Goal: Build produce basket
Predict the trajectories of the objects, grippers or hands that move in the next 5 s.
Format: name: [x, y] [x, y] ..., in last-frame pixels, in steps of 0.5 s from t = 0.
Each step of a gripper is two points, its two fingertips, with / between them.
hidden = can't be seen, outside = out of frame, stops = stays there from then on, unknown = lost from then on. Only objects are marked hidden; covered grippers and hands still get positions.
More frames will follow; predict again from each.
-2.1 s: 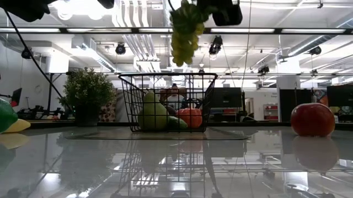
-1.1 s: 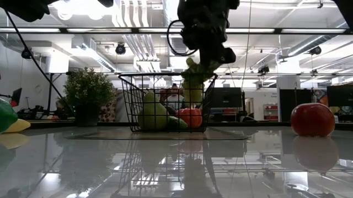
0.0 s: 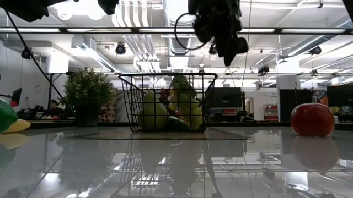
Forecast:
red apple: [313, 120] [313, 120] [313, 120] [313, 120] [313, 120] [311, 120] [279, 89] [230, 38] hidden hidden hidden
robot's right gripper: [222, 58]/[226, 66] [230, 29]/[232, 36] [267, 40]/[269, 48] [312, 72]/[305, 77] [322, 107]/[314, 105] [315, 120]/[309, 115] [311, 118]/[307, 115] [238, 39]/[236, 50] outside outside outside

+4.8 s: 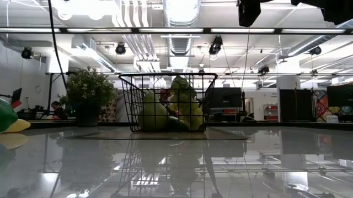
red apple: hidden hidden hidden hidden hidden [174, 31] [172, 63] [166, 86] [168, 98] [169, 100] [170, 102]
robot's left gripper: outside outside outside outside outside [169, 28]/[175, 22] [168, 61]/[173, 54] [165, 82]/[171, 78] [166, 94]/[172, 92] [165, 98]/[170, 96] [164, 98]/[170, 97]
robot's right gripper: outside outside outside outside outside outside/[238, 5] outside/[241, 19] outside/[240, 21] stops

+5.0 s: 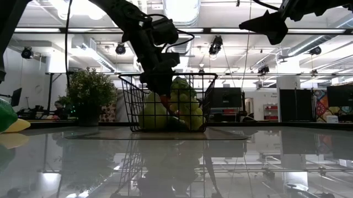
robot's left gripper: [164, 98]/[170, 97] [164, 87]/[169, 84] [168, 42]/[170, 32] [167, 2]/outside outside [165, 1]/outside [165, 1]/outside [165, 1]/outside [165, 0]/outside outside outside
robot's right gripper: outside/[241, 24] outside/[241, 24] [252, 4]/[247, 34] [319, 72]/[321, 91] outside outside outside outside outside [350, 61]/[349, 62] outside

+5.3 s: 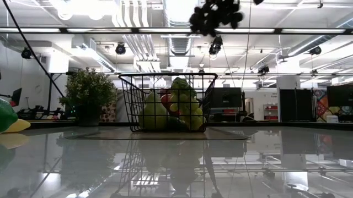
dark purple grape bunch: [215, 15] [190, 56] [191, 93] [193, 99] [196, 106] stops
robot's left gripper: outside outside outside outside outside [129, 22]/outside [81, 71]/[93, 57] [8, 89]/outside outside outside outside
robot's right gripper: outside [191, 41]/[191, 41] [188, 74]/[188, 74] [188, 80]/[189, 80] [190, 76]/[194, 76] [199, 45]/[202, 46] [201, 37]/[202, 39] [202, 42]/[204, 44] stops

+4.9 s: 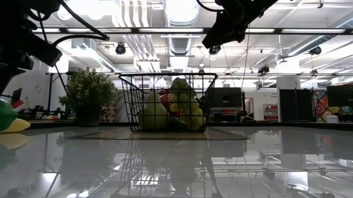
glossy green pepper: [3, 115] [25, 96] [85, 37] hidden hidden [181, 1] [179, 6] [177, 15] [175, 25] [173, 45] [171, 69]
robot's left gripper: outside [37, 81]/[29, 80] [100, 14]/[96, 3] outside outside outside outside outside outside outside outside
robot's right gripper: [203, 43]/[205, 46] [203, 43]/[205, 45] [197, 21]/[197, 25] outside outside outside outside outside [175, 14]/[178, 22] [163, 53]/[168, 54] [159, 82]/[164, 80]

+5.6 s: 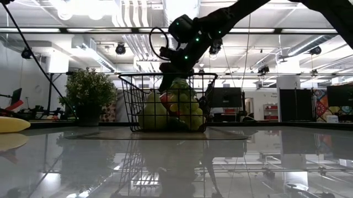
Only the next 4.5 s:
robot's left gripper: outside outside [114, 9]/outside [102, 44]/[112, 27] [36, 89]/[56, 87] outside outside outside outside outside
robot's right gripper: [159, 91]/[166, 88] [161, 67]/[168, 67] [183, 28]/[185, 34] [200, 11]/[198, 20] [203, 18]/[201, 26] [203, 19]/[201, 27] [204, 21]/[202, 29] stops

